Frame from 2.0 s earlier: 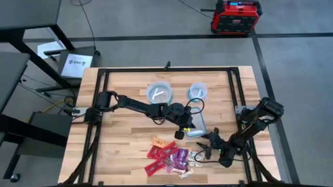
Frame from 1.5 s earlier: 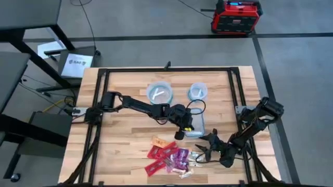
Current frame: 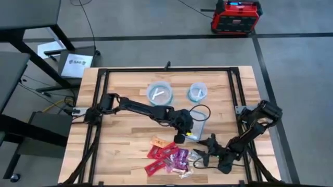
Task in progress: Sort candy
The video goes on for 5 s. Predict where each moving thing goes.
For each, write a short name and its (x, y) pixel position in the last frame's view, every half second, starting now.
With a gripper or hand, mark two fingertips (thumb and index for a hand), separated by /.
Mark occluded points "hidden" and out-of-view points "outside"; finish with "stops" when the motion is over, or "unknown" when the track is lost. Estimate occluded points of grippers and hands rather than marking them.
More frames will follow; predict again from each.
clear rectangular lid with teal rim: (195, 126) (191, 129) (192, 128) (191, 127) (190, 131) (190, 132) (191, 130) (191, 128) (188, 129) (186, 129) (190, 130)
clear rectangular container: (195, 126) (191, 129) (192, 129) (191, 128) (190, 131) (190, 132) (191, 131) (191, 129) (188, 129) (186, 130) (190, 130)
left gripper: (190, 135)/(190, 123) (191, 137)/(190, 125) (193, 137)/(190, 125) (194, 137)/(191, 126) (194, 139)/(191, 127) (193, 140)/(190, 127) (193, 140)/(190, 127) (193, 140)/(190, 127) (188, 140)/(186, 126) (183, 138)/(182, 125) (188, 128)/(185, 118)
right gripper: (197, 142)/(193, 149) (200, 146)/(197, 153) (193, 144)/(191, 151) (197, 141)/(195, 146) (198, 142)/(196, 149) (201, 142)/(198, 149) (197, 146)/(196, 152) (195, 150)/(195, 157) (192, 132)/(192, 138) (190, 125)/(190, 130) (194, 134)/(192, 139)

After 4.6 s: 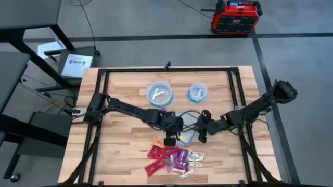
clear rectangular lid with teal rim: (186, 129) (191, 129) (190, 128) (187, 126) (188, 125) (189, 124) (191, 124) (193, 121) (188, 124) (185, 129) (184, 131)
clear rectangular container: (186, 130) (190, 130) (190, 129) (188, 128) (188, 128) (189, 127) (191, 126) (193, 124) (188, 127) (185, 129) (185, 131)
left gripper: (183, 138)/(182, 125) (188, 130)/(186, 119) (190, 135)/(188, 123) (190, 135)/(188, 123) (190, 133)/(189, 122) (191, 132)/(189, 121) (191, 132)/(190, 121) (193, 129)/(191, 119) (192, 134)/(190, 122) (187, 140)/(185, 127) (185, 141)/(184, 128)
right gripper: (189, 125)/(190, 129) (196, 137)/(194, 142) (200, 144)/(200, 149) (197, 139)/(196, 145) (197, 137)/(195, 144) (197, 136)/(194, 143) (198, 134)/(193, 139) (194, 137)/(193, 144) (197, 135)/(196, 144) (193, 124)/(191, 132) (195, 126)/(193, 134)
passerby's hand: outside (308, 99)/(304, 104) (265, 38)/(262, 44) (234, 13)/(231, 19) outside outside outside outside outside outside outside

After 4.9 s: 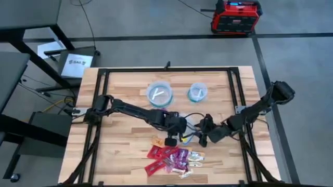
clear rectangular lid with teal rim: (184, 130) (187, 134) (188, 136) (187, 135) (189, 133) stops
clear rectangular container: (184, 130) (186, 133) (187, 135) (187, 134) (189, 134) stops
left gripper: (186, 140)/(184, 127) (182, 144)/(181, 131) (178, 147)/(178, 134) (178, 145)/(177, 132) (181, 138)/(180, 126) (184, 140)/(182, 128) (185, 144)/(183, 130) (184, 144)/(183, 131) (184, 144)/(182, 131) (183, 143)/(182, 130) (180, 144)/(180, 131)
right gripper: (194, 126)/(191, 133) (200, 128)/(198, 136) (201, 131)/(200, 138) (200, 133)/(200, 140) (207, 134)/(206, 142) (212, 140)/(211, 147) (212, 141)/(211, 149) (210, 140)/(209, 148) (208, 139)/(207, 146) (207, 137)/(205, 145) (204, 134)/(202, 141)

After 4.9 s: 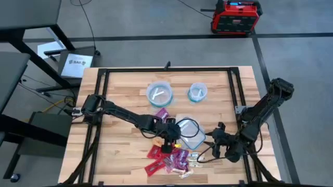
clear rectangular lid with teal rim: (190, 133) (191, 133) (194, 132) (194, 132) (193, 131) (192, 129) (192, 127) stops
clear rectangular container: (190, 133) (191, 133) (194, 132) (194, 132) (194, 131) (194, 129) (194, 127) stops
left gripper: (180, 146)/(180, 133) (182, 134)/(182, 123) (182, 139)/(183, 127) (183, 143)/(183, 130) (185, 144)/(185, 131) (186, 141)/(186, 129) (186, 136)/(186, 124) (188, 133)/(188, 122) (189, 134)/(189, 123) (189, 136)/(189, 124) (189, 137)/(189, 125)
right gripper: (205, 134)/(203, 142) (202, 132)/(200, 140) (205, 130)/(203, 138) (206, 130)/(204, 137) (204, 131)/(202, 138) (204, 140)/(202, 148) (199, 145)/(197, 153) (197, 141)/(193, 148) (195, 142)/(191, 148) (196, 142)/(191, 148) (195, 146)/(194, 153)

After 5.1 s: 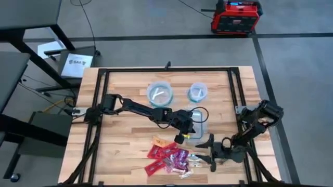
clear rectangular lid with teal rim: (193, 125) (191, 129) (188, 127) (195, 129) (205, 132) (215, 135) stops
clear rectangular container: (195, 126) (191, 129) (187, 131) (186, 132) (185, 132) (184, 133) (184, 134) (184, 134) (184, 134) (183, 135) (194, 133)
left gripper: (189, 137)/(189, 125) (187, 143)/(188, 130) (175, 151)/(177, 137) (172, 152)/(174, 138) (171, 152)/(173, 138) (170, 152)/(172, 138) (171, 151)/(173, 137) (173, 150)/(174, 136) (174, 144)/(174, 131) (169, 143)/(170, 131) (167, 143)/(168, 131)
right gripper: (195, 146)/(195, 155) (193, 145)/(191, 152) (182, 141)/(180, 145) (188, 136)/(187, 139) (200, 131)/(199, 134) (211, 126)/(211, 129) (216, 122)/(217, 125) (220, 117)/(221, 123) (203, 122)/(204, 128) (190, 121)/(191, 125) (194, 119)/(196, 122)

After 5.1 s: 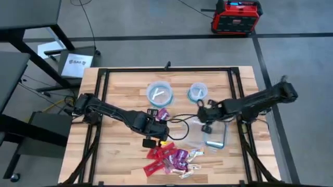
clear rectangular container: (197, 132) (215, 132) stops
left gripper: (166, 143)/(168, 131) (167, 144)/(169, 132) (171, 142)/(171, 130) (172, 140)/(172, 129) (173, 139)/(172, 128) (173, 139)/(172, 128) (172, 140)/(171, 129) (168, 151)/(169, 139) (167, 158)/(168, 146) (163, 167)/(165, 155) (162, 157)/(162, 145)
right gripper: (196, 118)/(197, 122) (214, 116)/(216, 119) (213, 118)/(212, 126) (204, 122)/(203, 131) (194, 126)/(194, 135) (194, 126)/(194, 134) (194, 128)/(194, 137) (191, 139)/(193, 148) (186, 153)/(188, 161) stops

